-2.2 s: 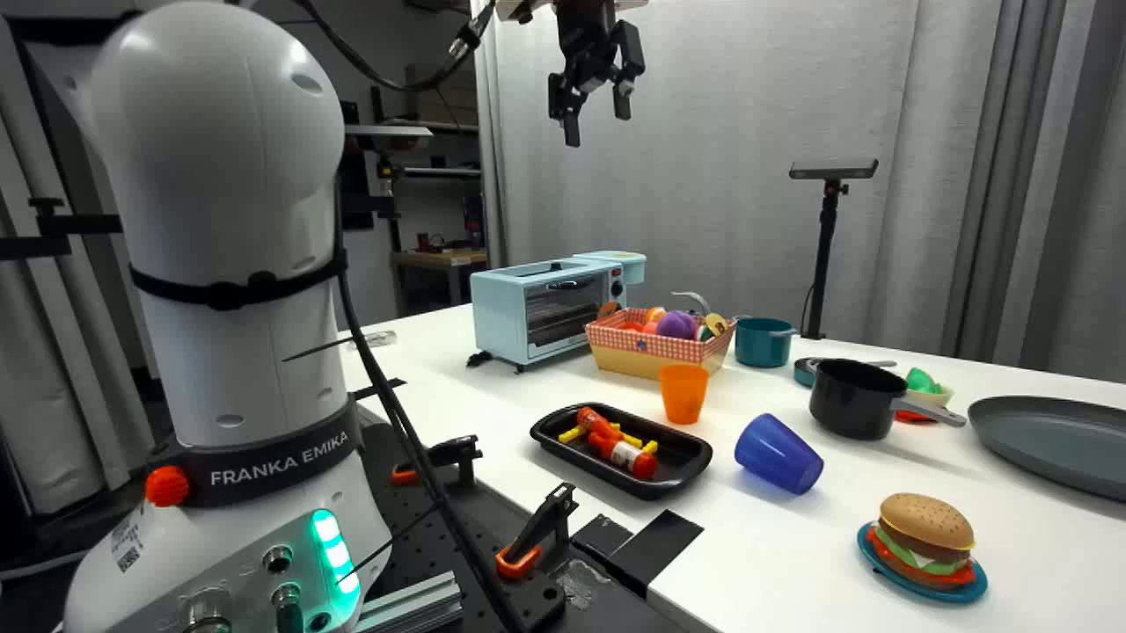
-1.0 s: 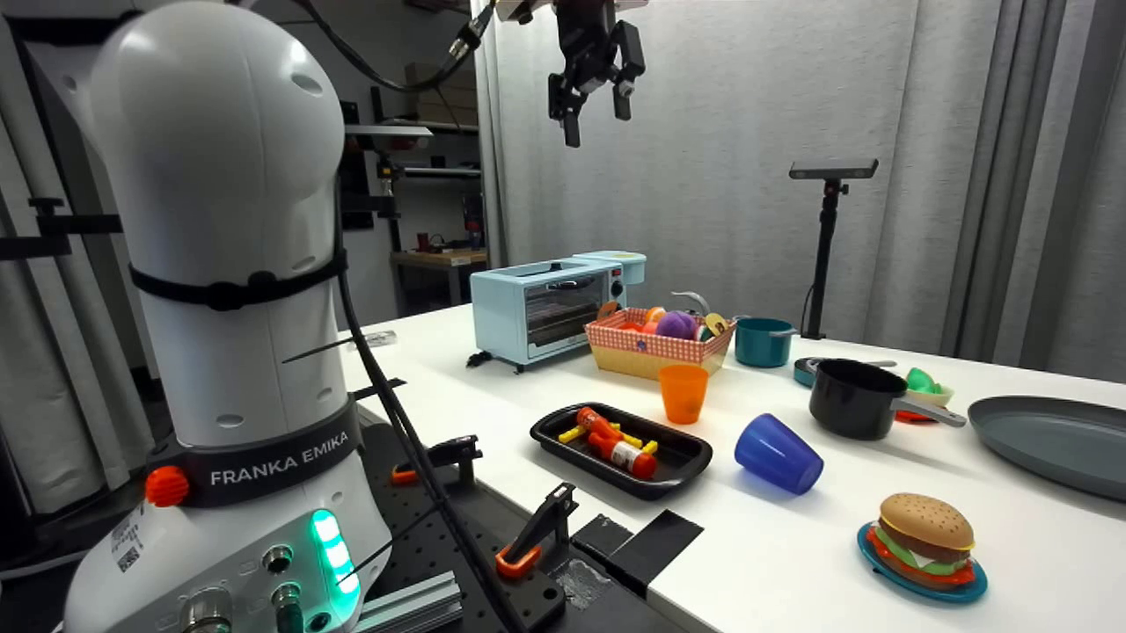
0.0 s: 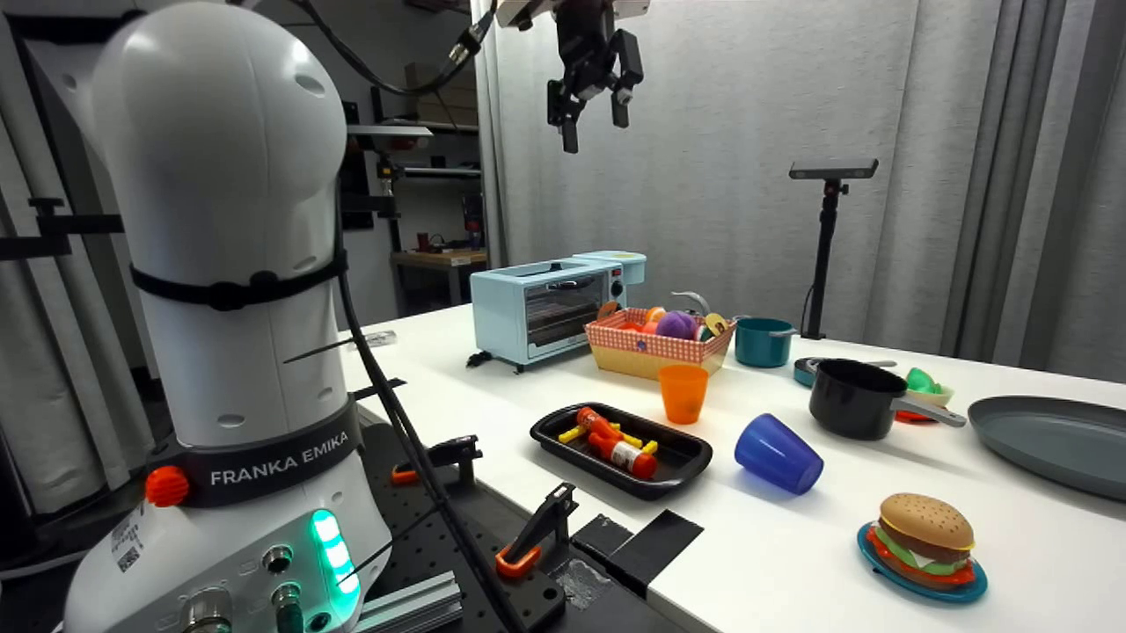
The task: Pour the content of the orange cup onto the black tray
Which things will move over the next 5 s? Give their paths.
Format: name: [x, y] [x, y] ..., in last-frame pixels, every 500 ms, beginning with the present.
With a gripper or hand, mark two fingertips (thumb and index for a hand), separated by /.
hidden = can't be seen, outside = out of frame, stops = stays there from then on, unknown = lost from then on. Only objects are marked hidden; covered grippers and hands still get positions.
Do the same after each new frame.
gripper: [623, 124]/[577, 150] [626, 166]/[580, 184] [628, 215]/[585, 222] [633, 251]/[592, 252] [633, 262]/[592, 260] [635, 262]/[594, 261] [642, 276]/[602, 274] [670, 307]/[630, 302] [683, 327]/[644, 320] [680, 338]/[641, 330] [676, 339]/[638, 332]

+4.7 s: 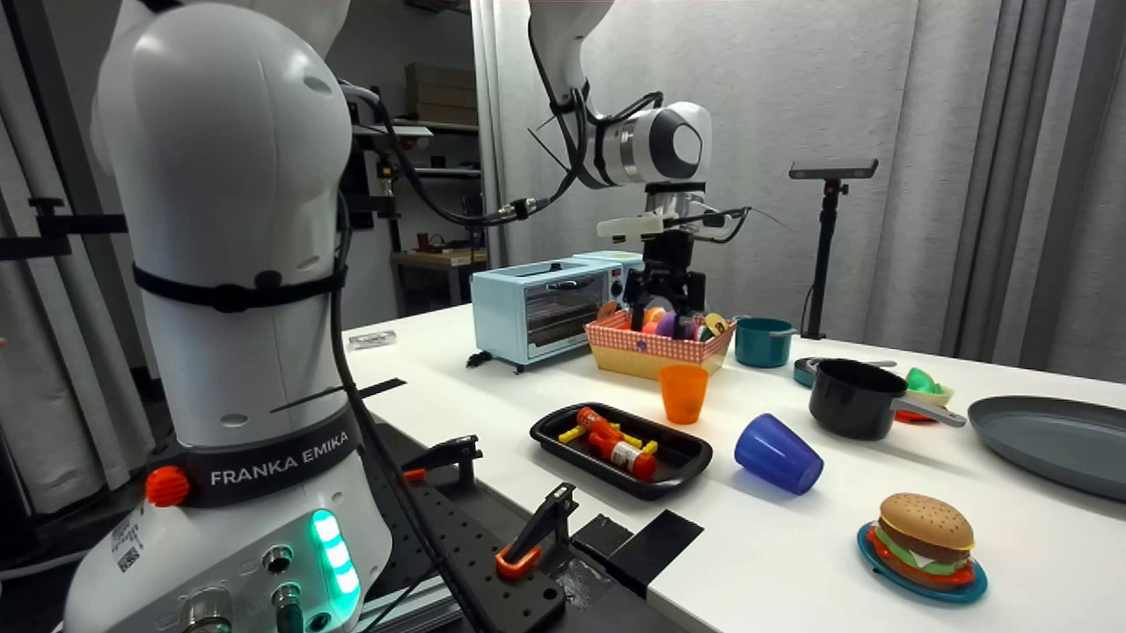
orange cup: [683, 392] [683, 392] [683, 392] [683, 392] [678, 391] [665, 386] [663, 379] [659, 365] [644, 359] [617, 351] [589, 341]
human hand: outside [27, 367]/[2, 376] [30, 390]/[2, 397] [24, 402]/[1, 410] [9, 406]/[0, 413] outside outside outside outside outside outside
gripper: [678, 339]/[639, 332] [677, 342]/[639, 335] [676, 357]/[638, 349] [676, 371]/[639, 362] [667, 380]/[640, 372] [652, 379]/[647, 378] [649, 374]/[647, 373] [649, 356]/[647, 356] [631, 353]/[629, 353] [606, 342]/[604, 342] [579, 331]/[577, 330]

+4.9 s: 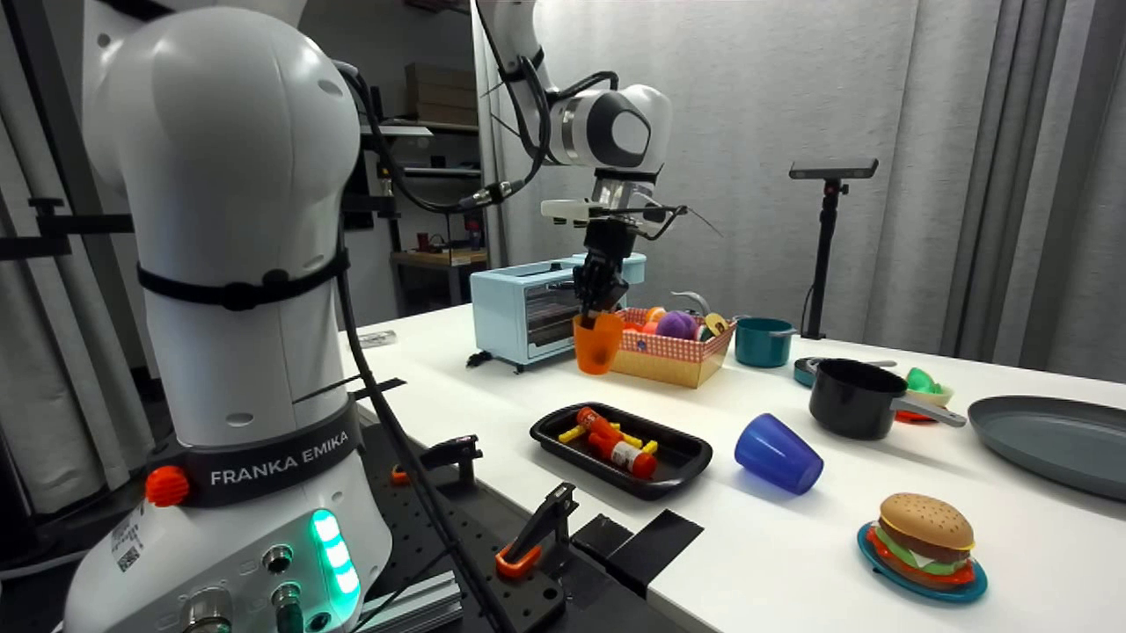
orange cup: [596, 341] [570, 341] [576, 333] [584, 316] [574, 308] [565, 299] [569, 287] [574, 275] [576, 272] [579, 264] [586, 235]
gripper: [587, 332]/[585, 331] [562, 330]/[561, 328] [569, 323]/[568, 322] [572, 304]/[571, 301] [561, 286]/[560, 283] [556, 282]/[555, 279] [563, 275]/[562, 271] [570, 259]/[570, 256] [570, 256]/[570, 253] [574, 254]/[573, 251] [586, 218]/[586, 215]

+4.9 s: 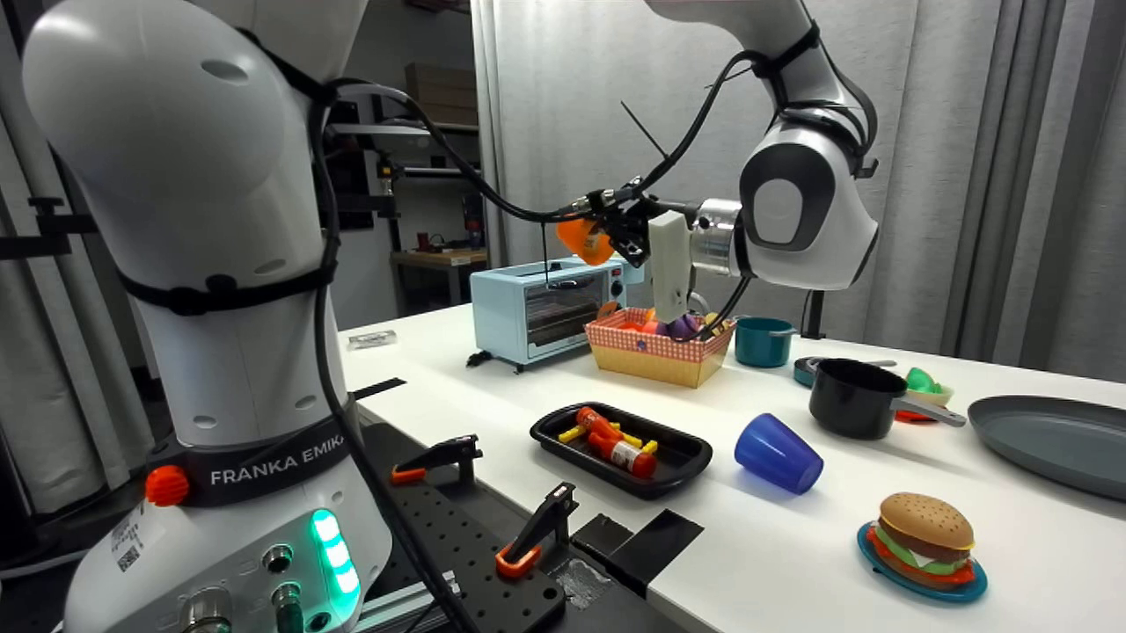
orange cup: [586, 236] [590, 229] [585, 227] [581, 209] [581, 188] [582, 161] [587, 154] [595, 170] [603, 189] [609, 212] [621, 235]
small toy can: hidden [598, 239] [594, 238] hidden hidden [713, 399] [719, 410] [731, 431] [739, 443] stops
gripper: [583, 223]/[583, 220] [589, 211]/[589, 208] [577, 214]/[577, 211] [580, 194]/[580, 191] [582, 182]/[582, 179] [582, 150]/[582, 147] [588, 138]/[588, 135] [595, 154]/[595, 151] [601, 179]/[600, 176] [599, 195]/[598, 192] [607, 220]/[605, 217]

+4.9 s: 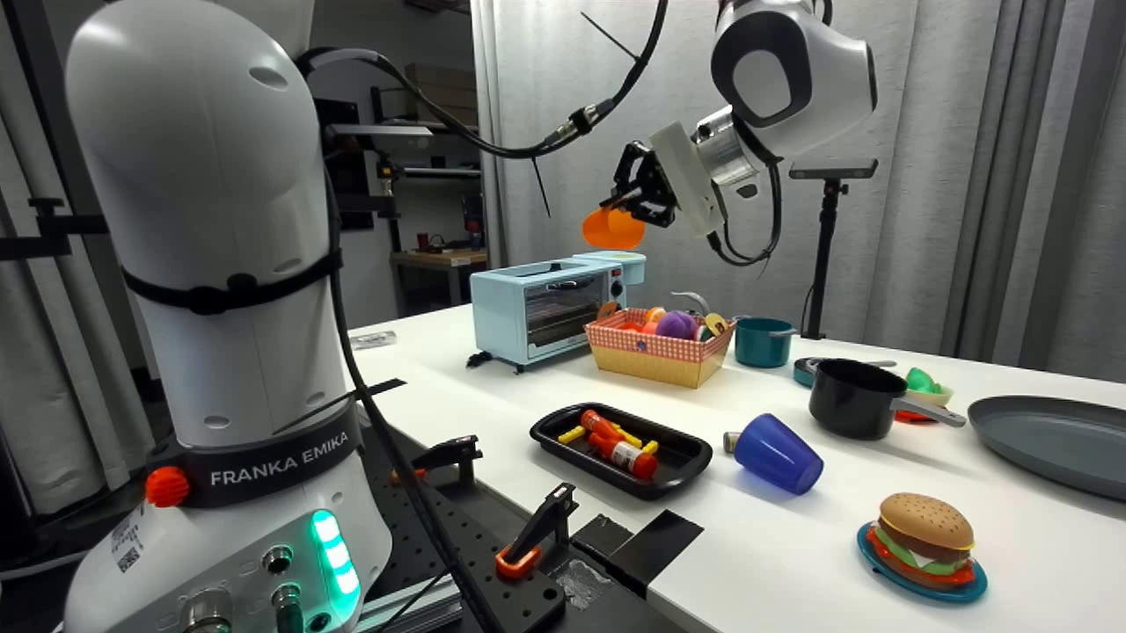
orange cup: [614, 229] [638, 253] [663, 277] [679, 296] [679, 304] [679, 312] [679, 327] [682, 341] [685, 354] [686, 363] [686, 371]
gripper: [604, 213]/[603, 210] [622, 239]/[620, 237] [646, 269]/[643, 268] [670, 290]/[667, 290] [677, 298]/[674, 299] [662, 305]/[659, 305] [659, 320]/[656, 320] [666, 332]/[663, 331] [668, 349]/[666, 349] [669, 361]/[666, 360] [670, 364]/[667, 364]

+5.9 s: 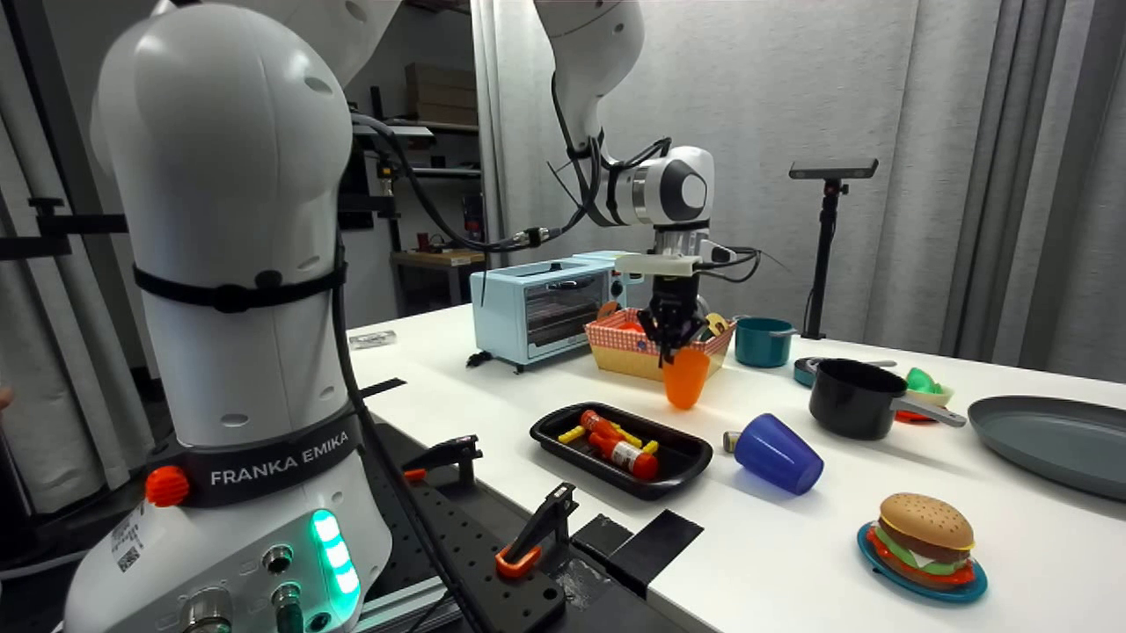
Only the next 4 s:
gripper: [668, 368]/[666, 368] [671, 373]/[661, 371] [684, 372]/[649, 365] [691, 367]/[647, 358] [706, 343]/[661, 335] [707, 325]/[662, 318] [696, 310]/[649, 303] [672, 302]/[627, 294] [653, 300]/[609, 292]

